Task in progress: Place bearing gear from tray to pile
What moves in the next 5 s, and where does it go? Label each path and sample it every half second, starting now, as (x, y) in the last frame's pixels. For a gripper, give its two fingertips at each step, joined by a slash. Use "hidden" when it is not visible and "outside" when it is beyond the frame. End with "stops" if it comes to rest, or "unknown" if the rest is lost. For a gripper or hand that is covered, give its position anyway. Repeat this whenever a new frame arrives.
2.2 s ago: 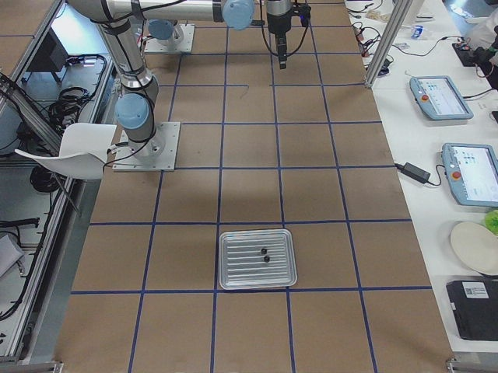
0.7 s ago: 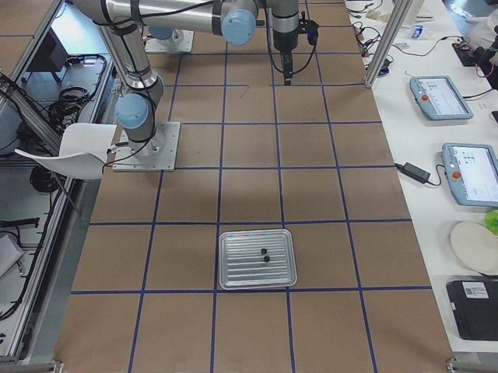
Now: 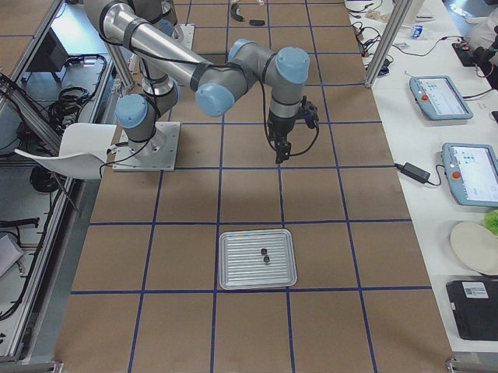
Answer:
small black bearing gear: (267, 259) (267, 259) (267, 259) (267, 259) (267, 259) (267, 259) (267, 259) (267, 259) (272, 234) (281, 187) (290, 140)
robot's right gripper: (270, 147)/(278, 168) (262, 201)/(276, 222) (256, 234)/(278, 249) (258, 247)/(283, 253) (256, 257)/(281, 259) (257, 259)/(277, 260) (261, 260)/(272, 261) (261, 260)/(271, 261) (261, 261)/(268, 262) (273, 217)/(280, 220) (286, 141)/(291, 145)

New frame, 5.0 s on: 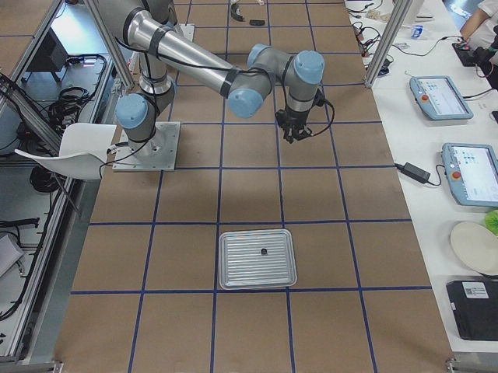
small black bearing gear: (290, 141) (284, 117) (277, 92) (272, 74) (268, 77) stops
robot's left gripper: outside outside outside outside outside outside (274, 12)/(275, 23) (276, 40)/(277, 51) (275, 58)/(276, 70) (268, 68)/(269, 79) (265, 71)/(265, 81)
robot's right gripper: (286, 143)/(291, 147) (286, 90)/(289, 94) (281, 69)/(282, 73) (270, 74)/(271, 78) (273, 67)/(276, 78) (279, 70)/(285, 84) (282, 107)/(291, 123) (268, 163)/(279, 184) (261, 219)/(274, 240) (263, 237)/(276, 256) (261, 239)/(274, 257)

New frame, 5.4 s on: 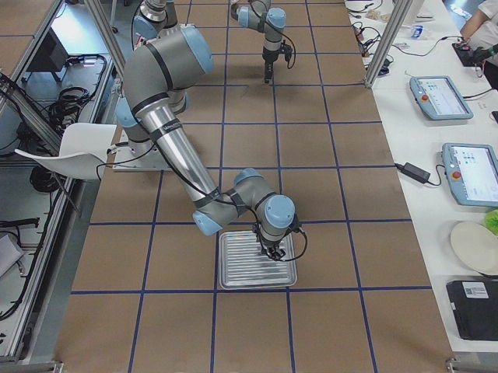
small black bearing gear: (267, 78) (267, 78) (269, 75) (267, 57) (264, 36) (261, 14) hidden hidden hidden hidden hidden
small black bearing gear: (264, 251) (264, 251) (264, 251) (266, 218) (269, 177) (272, 135) (265, 98) (259, 83) (257, 79) stops
robot's left gripper: (267, 72)/(267, 81) (266, 75)/(266, 80) (268, 73)/(268, 75) (275, 50)/(275, 52) (275, 22)/(275, 24) (264, 7)/(264, 9) (256, 1)/(256, 2) (257, 6)/(256, 7) (255, 11)/(255, 13) (255, 10)/(255, 14) outside/(262, 7)
robot's right gripper: (260, 241)/(272, 257) (260, 244)/(270, 256) (263, 248)/(267, 253) (264, 243)/(267, 248) (275, 186)/(278, 191) (273, 131)/(274, 135) (265, 91)/(265, 94) (258, 79)/(257, 83) (258, 77)/(257, 80) (266, 67)/(265, 78) (274, 50)/(275, 64)

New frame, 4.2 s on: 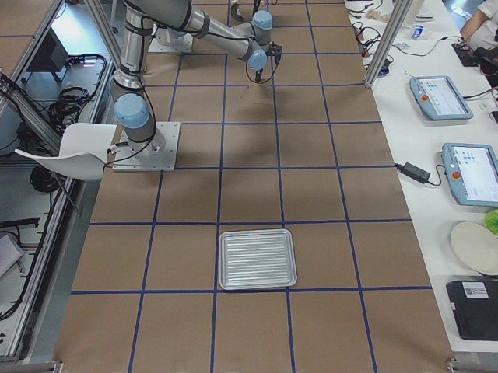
small black bearing gear: (257, 78) (257, 78) (257, 78) (257, 78) (257, 78) (257, 78) (257, 78) (259, 76) (264, 68) (269, 61) (272, 56)
robot's left gripper: (255, 12)/(254, 13) (257, 7)/(255, 13) outside/(268, 7) (281, 16)/(280, 26) (276, 39)/(275, 50) (267, 57)/(266, 68) (260, 69)/(257, 80) (259, 72)/(256, 82) (259, 75)/(257, 80) (262, 72)/(262, 75) (276, 41)/(276, 44)
robot's right gripper: (259, 74)/(259, 81) (270, 61)/(270, 75) (272, 48)/(275, 63) (265, 44)/(266, 60) (267, 38)/(263, 55) (266, 40)/(263, 56) (267, 40)/(264, 57) (273, 39)/(270, 56) stops

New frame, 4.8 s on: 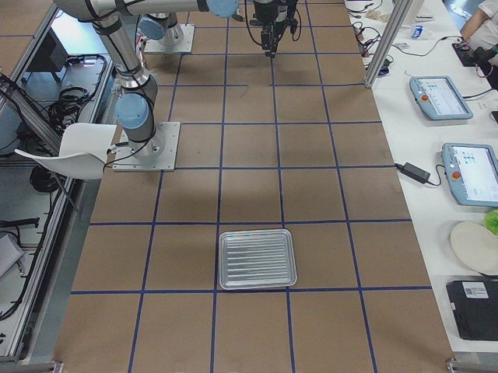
robot's left gripper: (273, 54)/(272, 57) (279, 13)/(279, 16) outside outside (261, 2)/(261, 4) (260, 7)/(259, 9) (258, 8)/(258, 10) (259, 6)/(257, 9) outside/(261, 4) outside outside
robot's right gripper: (272, 39)/(269, 56) (272, 39)/(269, 56) (272, 39)/(269, 56) (272, 40)/(268, 56) (272, 40)/(268, 57) (271, 40)/(268, 57) (271, 40)/(268, 57) (271, 40)/(268, 57) (271, 40)/(268, 57) (271, 40)/(268, 57) (263, 42)/(260, 58)

